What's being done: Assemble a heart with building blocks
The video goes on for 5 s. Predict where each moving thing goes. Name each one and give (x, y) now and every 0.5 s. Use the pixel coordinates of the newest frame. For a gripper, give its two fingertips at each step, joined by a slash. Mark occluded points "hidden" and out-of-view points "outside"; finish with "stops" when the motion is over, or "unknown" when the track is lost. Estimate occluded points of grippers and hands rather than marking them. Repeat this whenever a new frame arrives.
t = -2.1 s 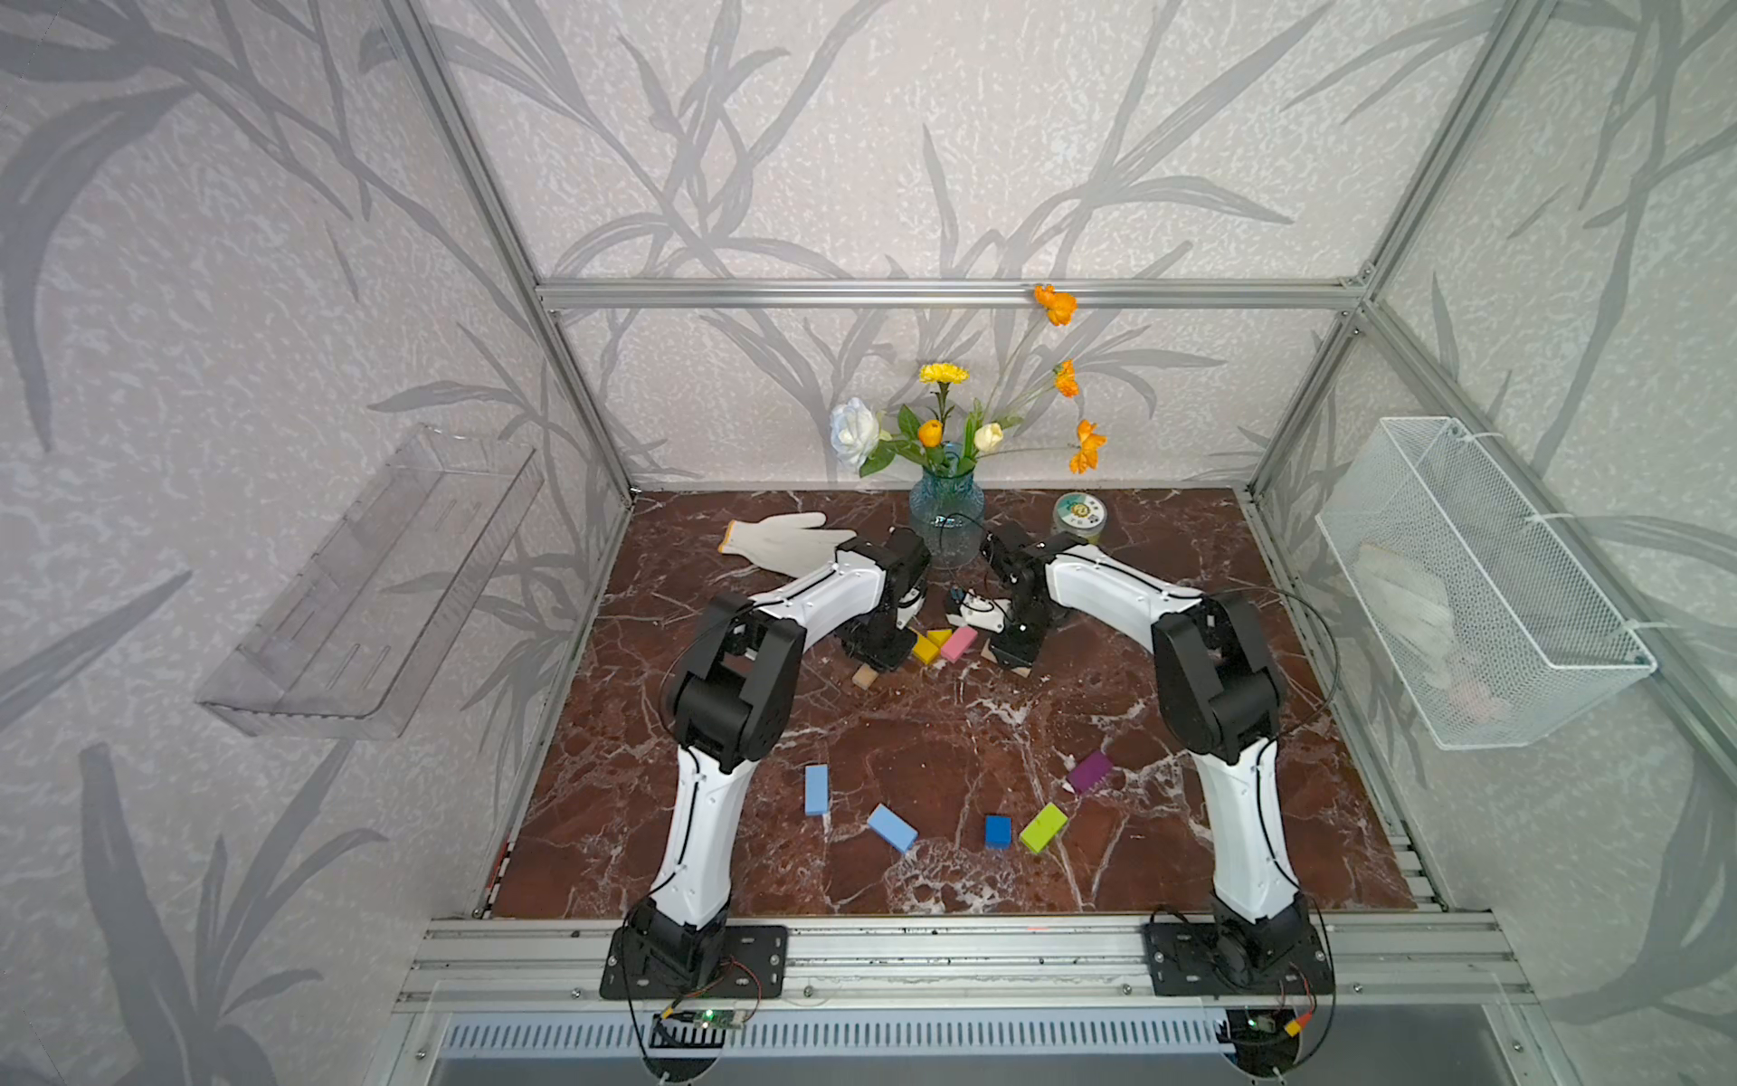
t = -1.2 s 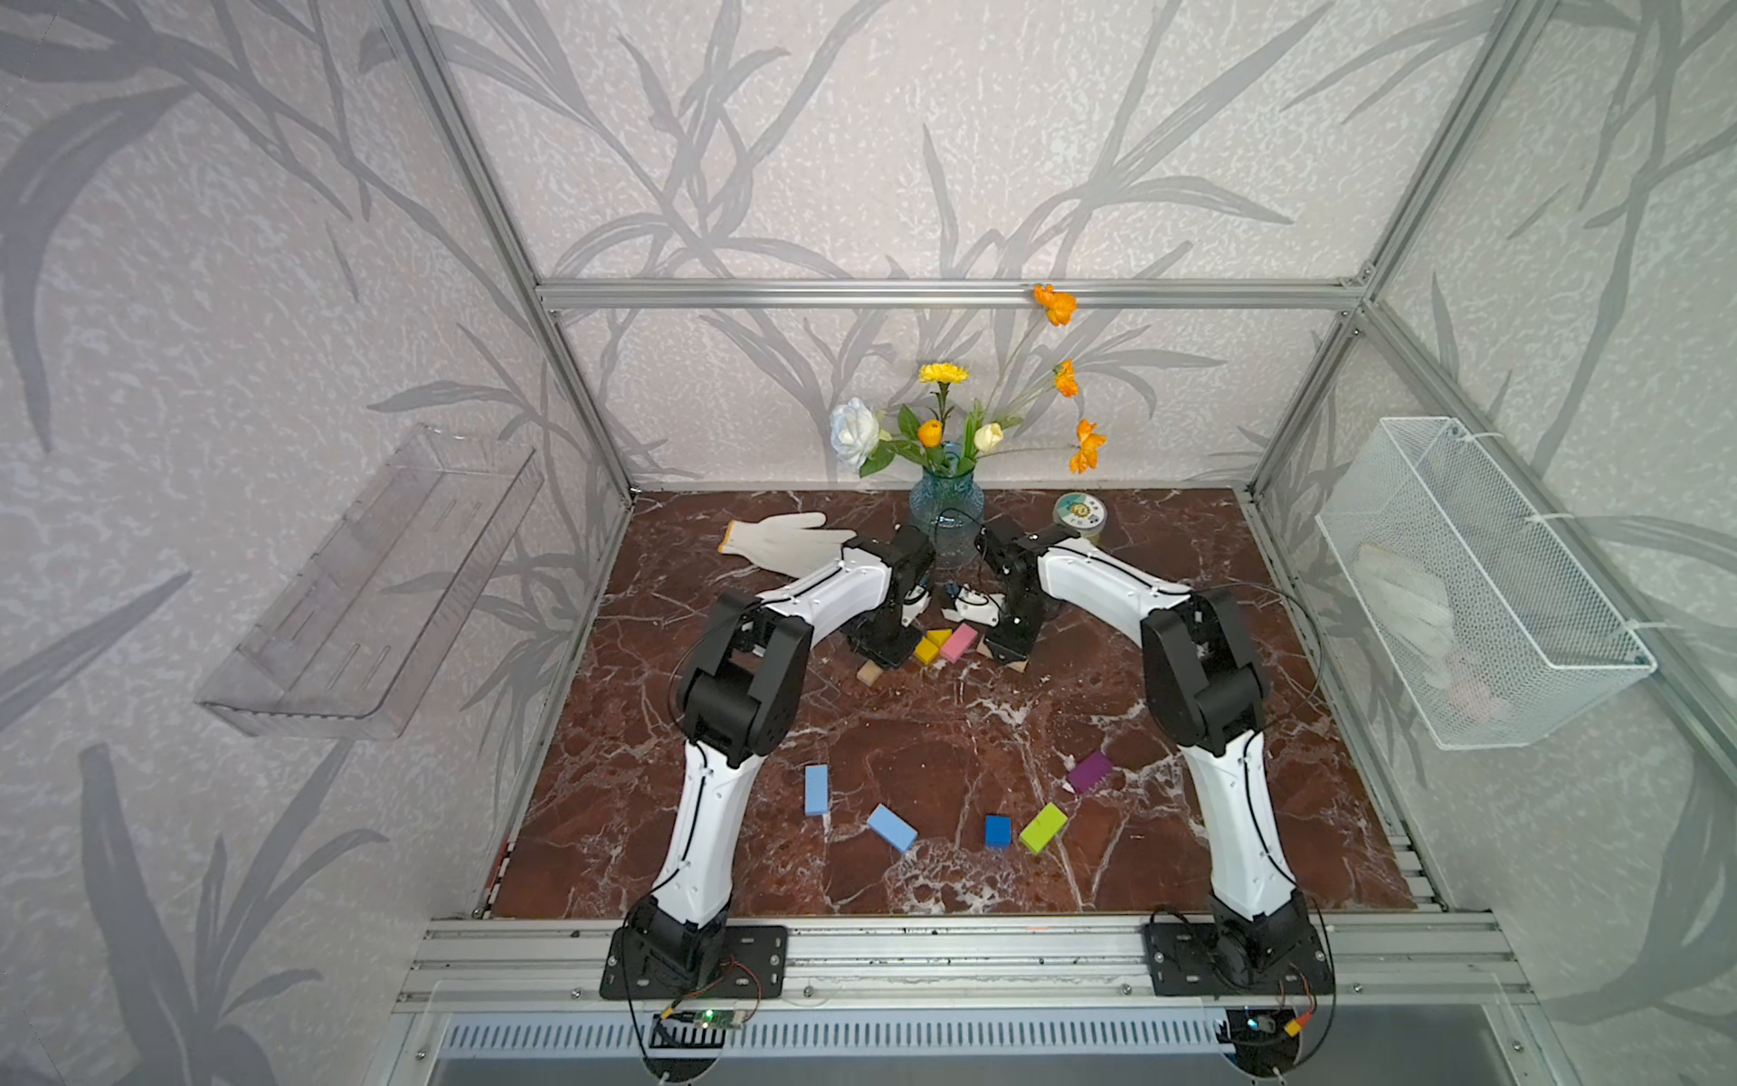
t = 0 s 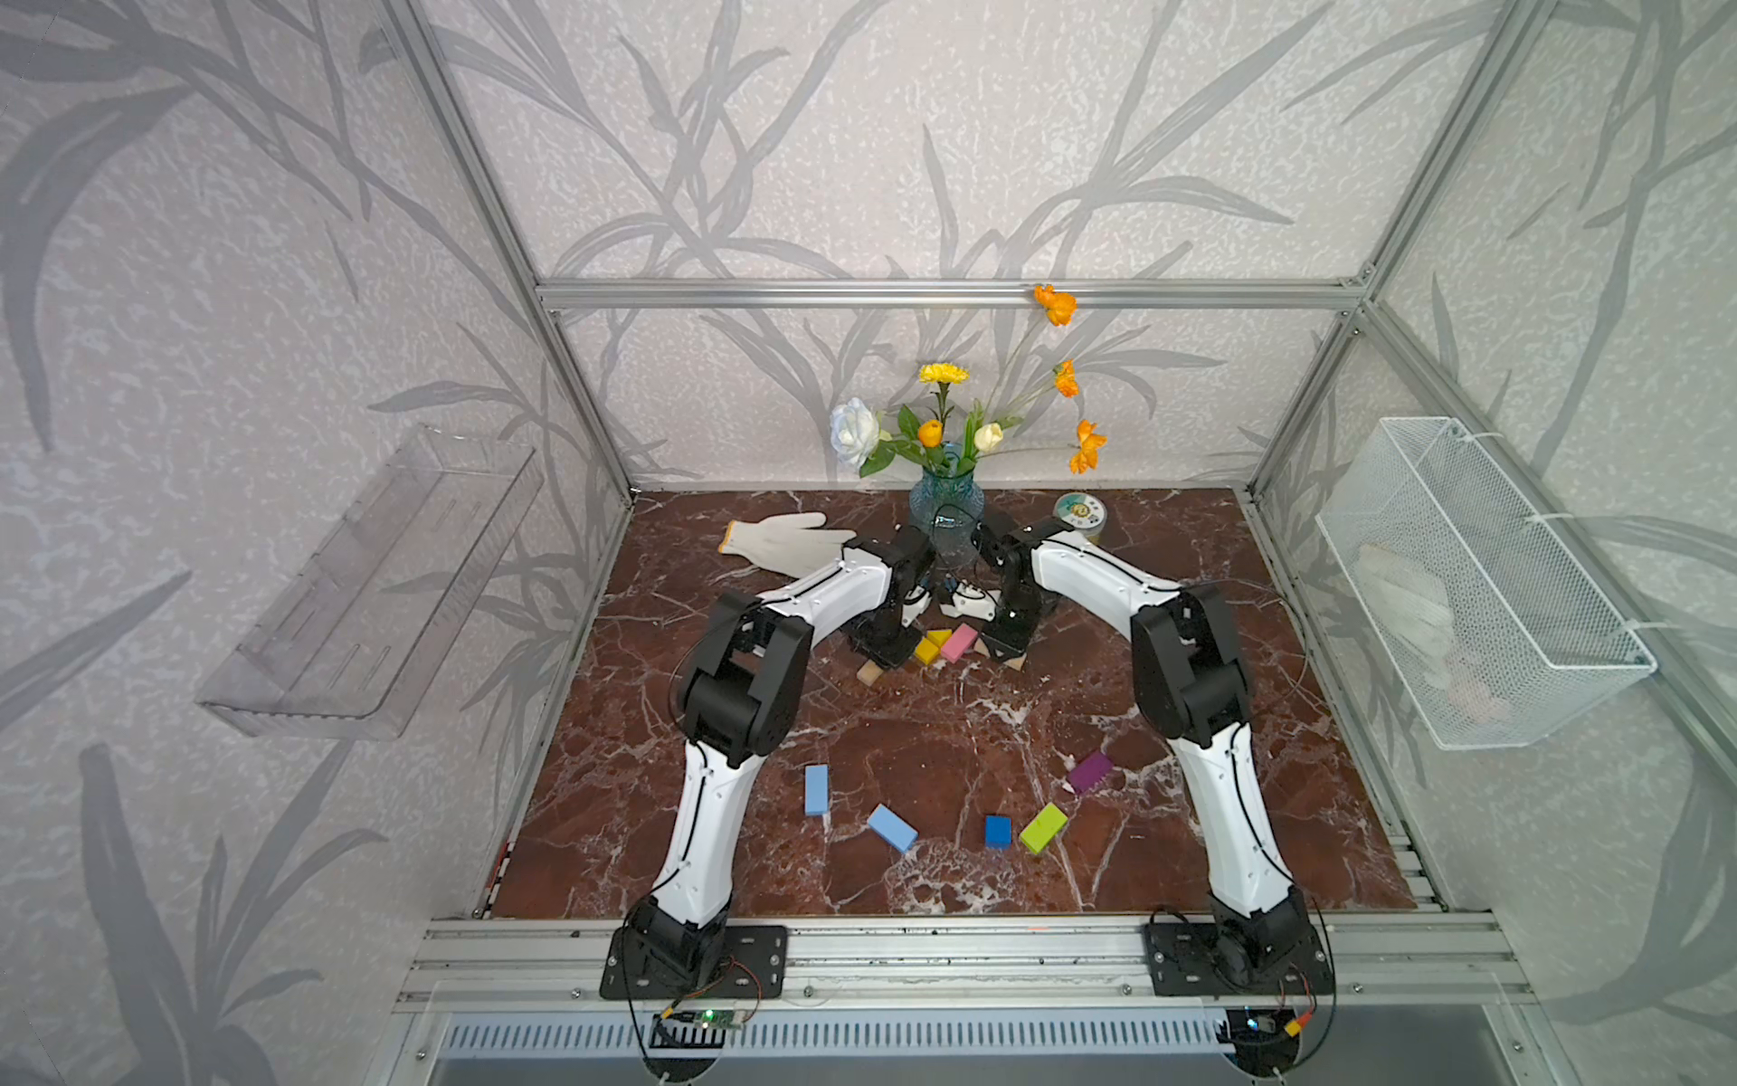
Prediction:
robot's left gripper: (875, 657)/(890, 668) (876, 657)/(891, 668) (877, 658)/(890, 667) (878, 658)/(890, 667) (879, 656)/(893, 666) (882, 654)/(895, 664) (883, 654)/(895, 663) (876, 644)/(903, 666) (844, 600)/(886, 623) (781, 758)/(832, 752) (789, 770)/(838, 757)
robot's right gripper: (994, 658)/(999, 647) (992, 656)/(998, 646) (987, 662)/(1000, 642) (987, 662)/(1001, 642) (988, 661)/(1002, 640) (991, 660)/(1004, 639) (991, 660)/(1005, 639) (984, 669)/(1012, 628) (1007, 630)/(1049, 589) (1102, 784)/(1151, 802) (1073, 770)/(1115, 797)

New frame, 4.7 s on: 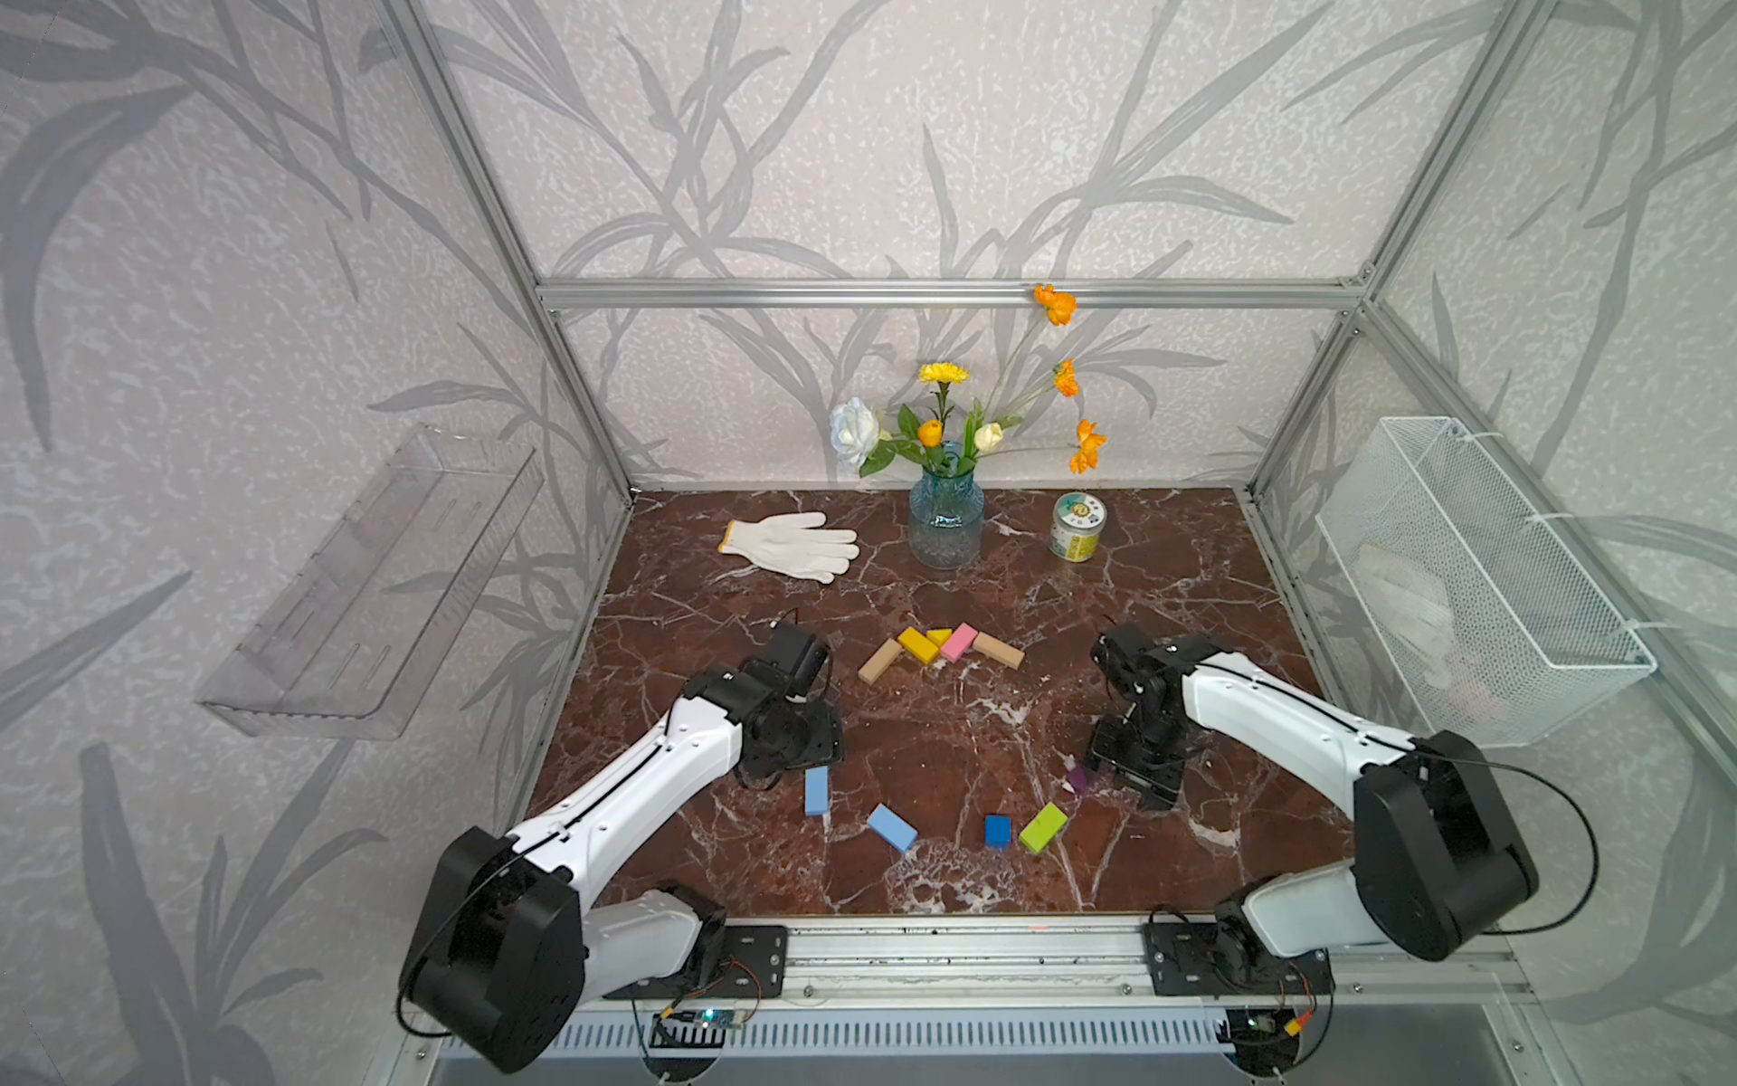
light blue block: (817, 790) (817, 790) (817, 790) (814, 790) (818, 779) (840, 754) (873, 722) (889, 704) stops
purple block: (1088, 774) (1088, 774) (1088, 774) (1094, 774) (1086, 759) (1066, 736) (1048, 724) (1049, 720) (1033, 706) (1018, 698) (1006, 692)
robot's left gripper: (787, 759)/(837, 748) (787, 785)/(836, 772) (789, 794)/(836, 782) (793, 812)/(831, 803) (806, 801)/(824, 797) (841, 766)/(858, 760) (879, 730)/(894, 722) (890, 717)/(904, 708) stops
robot's right gripper: (1089, 785)/(1134, 809) (1069, 764)/(1110, 790) (1076, 765)/(1106, 785) (1083, 771)/(1103, 785) (1082, 767)/(1100, 778) (1054, 730)/(1071, 740) (1038, 716)/(1055, 725) (1041, 716)/(1058, 725) (1022, 698)/(1039, 707) (1003, 695)/(1020, 704) (994, 690)/(1010, 699)

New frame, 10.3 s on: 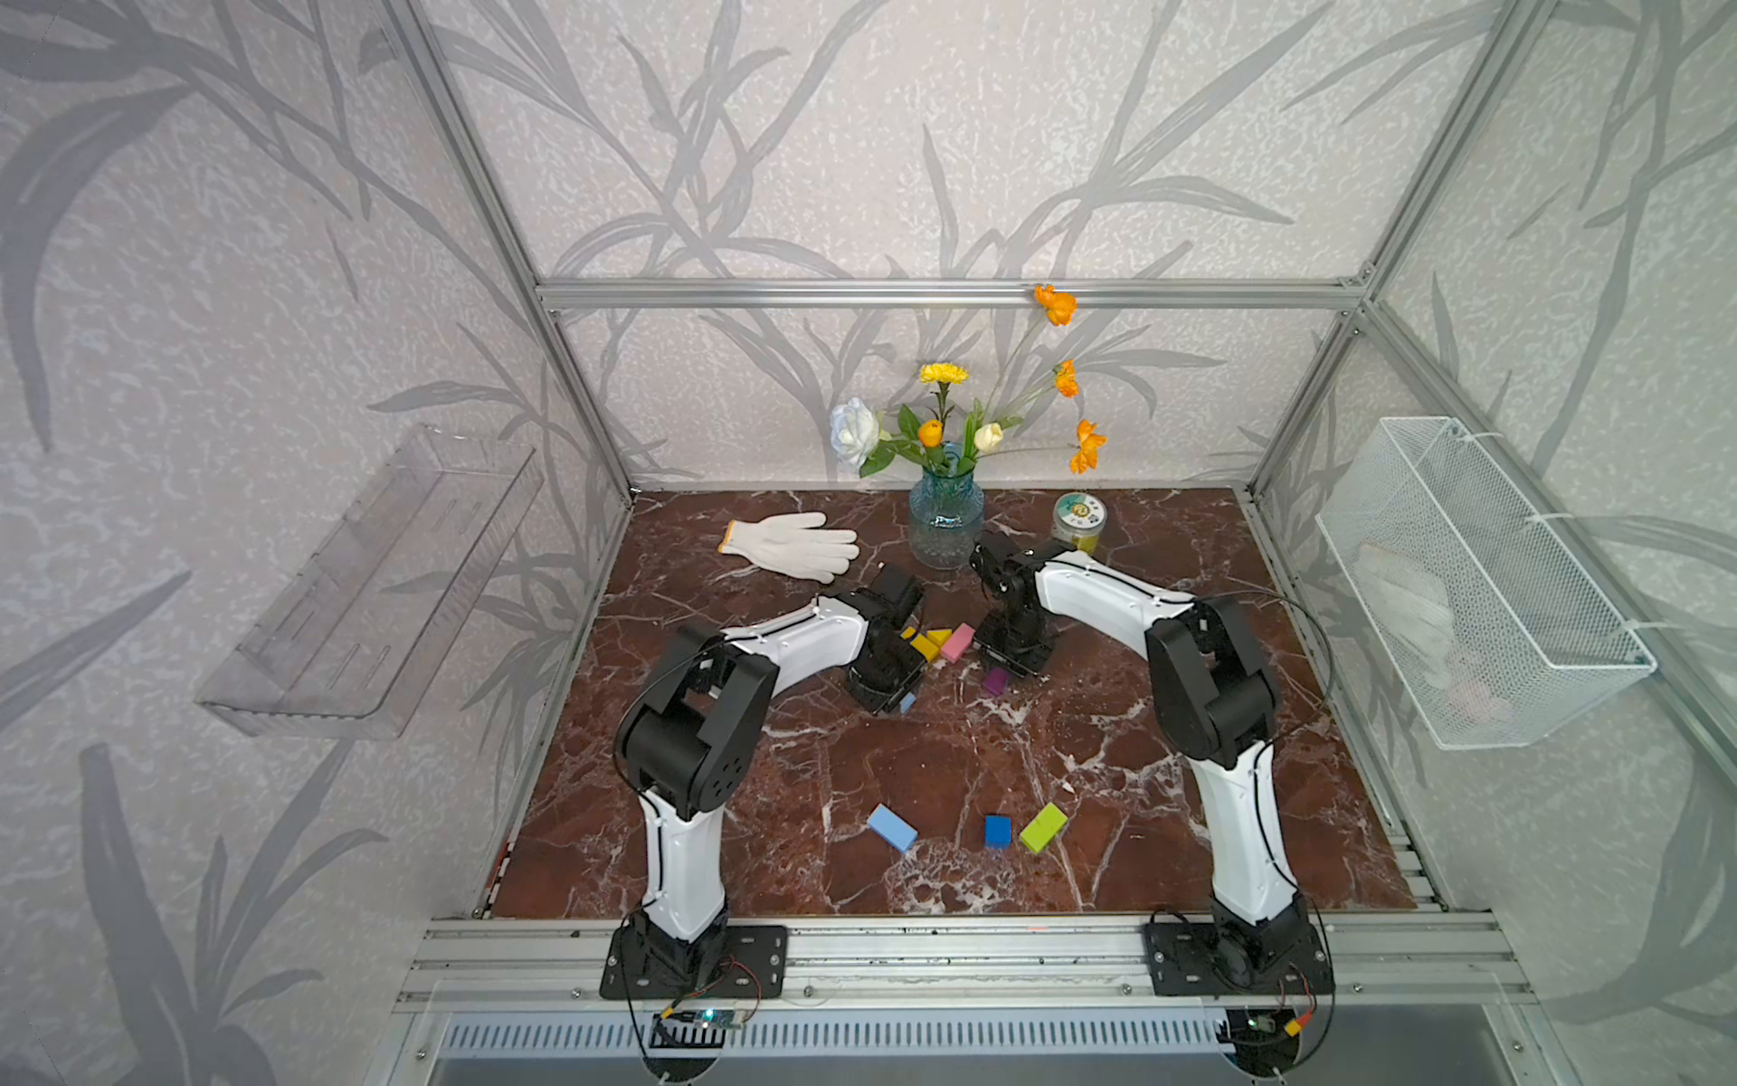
robot's left gripper: (896, 707)/(907, 695) (896, 708)/(907, 695) (894, 710)/(909, 693) (893, 711)/(912, 689) (879, 718)/(907, 691) (844, 699)/(886, 668) (861, 743)/(872, 737) (869, 732)/(879, 726) stops
robot's right gripper: (990, 671)/(1005, 680) (990, 673)/(1005, 682) (986, 670)/(1008, 684) (981, 667)/(1011, 686) (980, 668)/(1020, 692) (1017, 707)/(1069, 724) (1068, 732)/(1068, 732) stops

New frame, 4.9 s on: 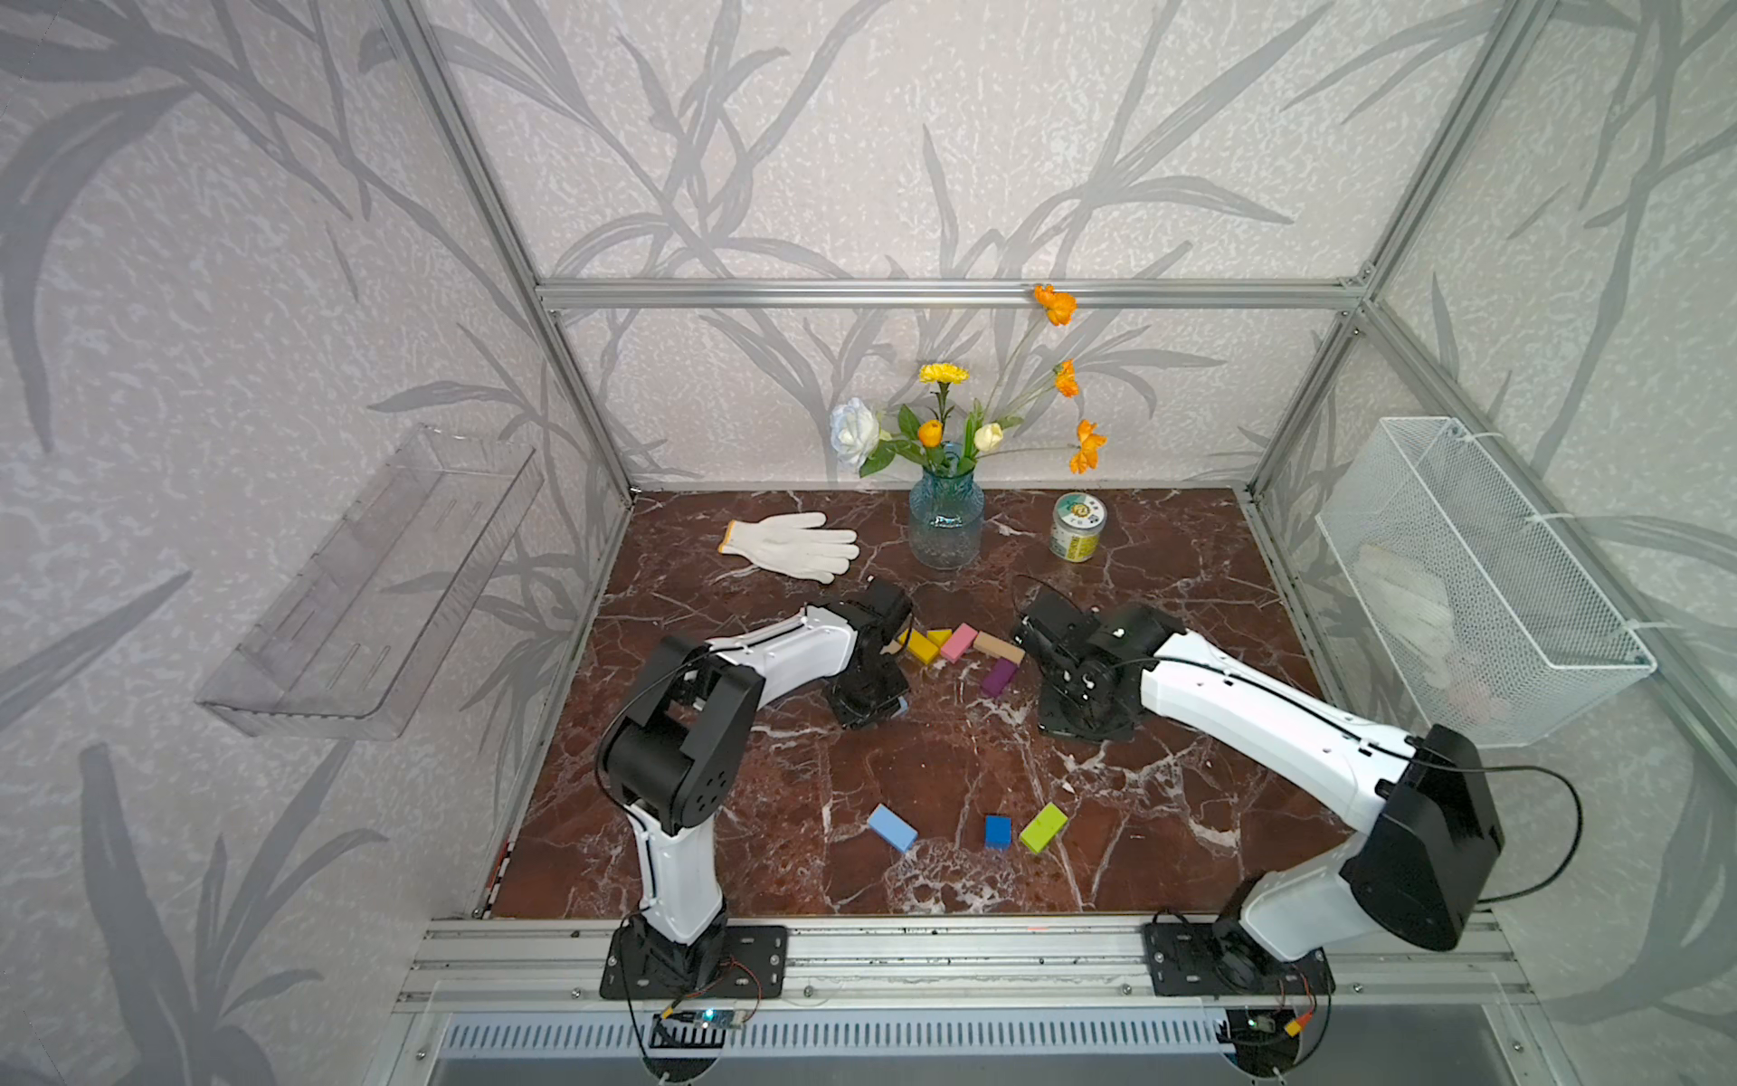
light blue block: (893, 828) (893, 828) (893, 828) (893, 828) (893, 828) (893, 828) (893, 828) (893, 828) (895, 830) (902, 803) (919, 762)
lime green block: (1042, 828) (1042, 828) (1042, 828) (1042, 828) (1042, 828) (1042, 828) (1046, 834) (1049, 836) (1049, 831) (1038, 797) (1035, 772)
robot's left gripper: (876, 722)/(886, 716) (877, 720)/(886, 715) (878, 717)/(887, 712) (858, 720)/(887, 701) (842, 788)/(875, 769) (854, 815)/(889, 797) (854, 844)/(886, 822) (873, 839)/(901, 815) (882, 835)/(898, 820) (892, 809)/(906, 795) (907, 762)/(921, 750)
robot's right gripper: (1070, 728)/(1071, 728) (1073, 731)/(1073, 731) (1073, 731)/(1073, 731) (1066, 750)/(1096, 756) (1035, 799)/(1075, 809) (1034, 815)/(1072, 830) (1038, 825)/(1071, 842) (1038, 825)/(1068, 840) (1037, 823)/(1057, 833) (1027, 772)/(1046, 783) (1028, 762)/(1047, 772)

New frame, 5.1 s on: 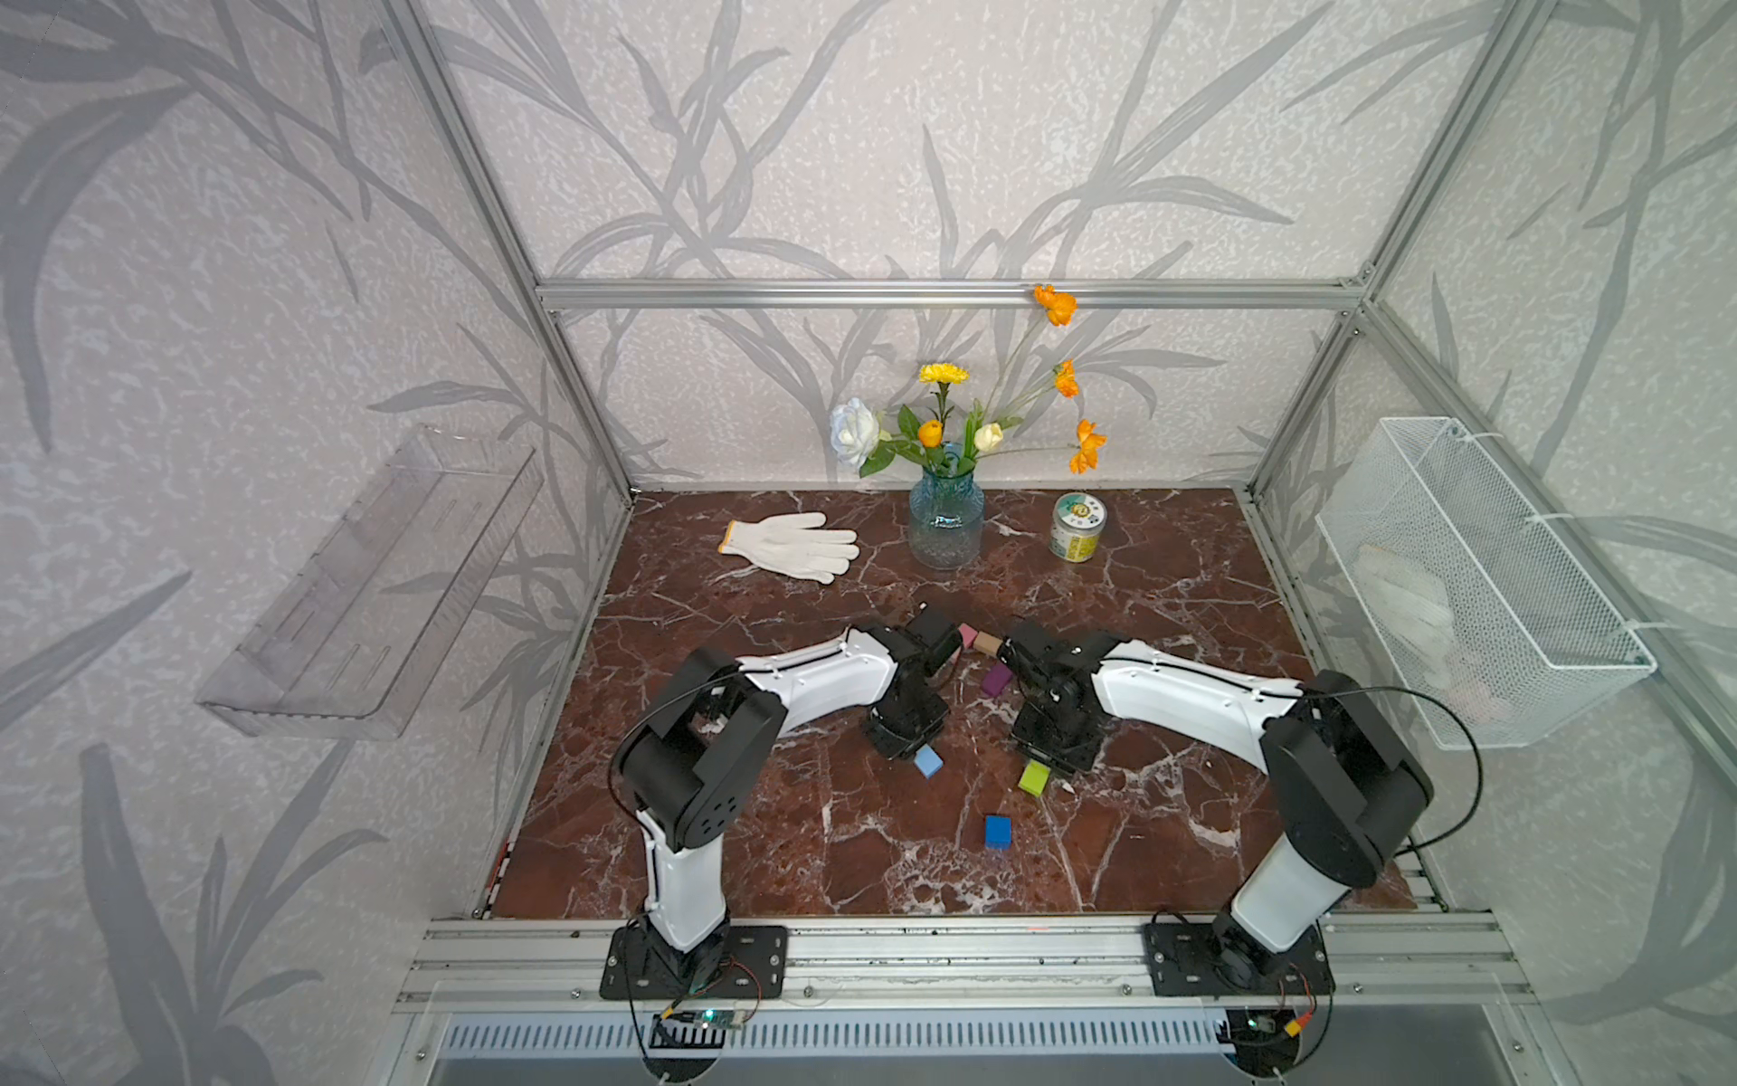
lime green block: (1037, 771) (1044, 760) (1044, 757) (1043, 755) (1045, 755) (1045, 755) (1027, 732) (991, 714) stops
robot's left gripper: (910, 755)/(924, 743) (916, 736)/(929, 724) (916, 727)/(929, 715) (916, 726)/(928, 715) (911, 723)/(924, 712) (903, 731)/(932, 705) (903, 720)/(937, 690) (895, 687)/(931, 653) (878, 689)/(911, 654) stops
robot's right gripper: (1030, 760)/(1048, 770) (1038, 752)/(1056, 763) (1037, 749)/(1056, 759) (1036, 746)/(1054, 756) (1037, 746)/(1055, 756) (1037, 746)/(1055, 756) (1020, 726)/(1037, 736) (979, 705)/(997, 713) stops

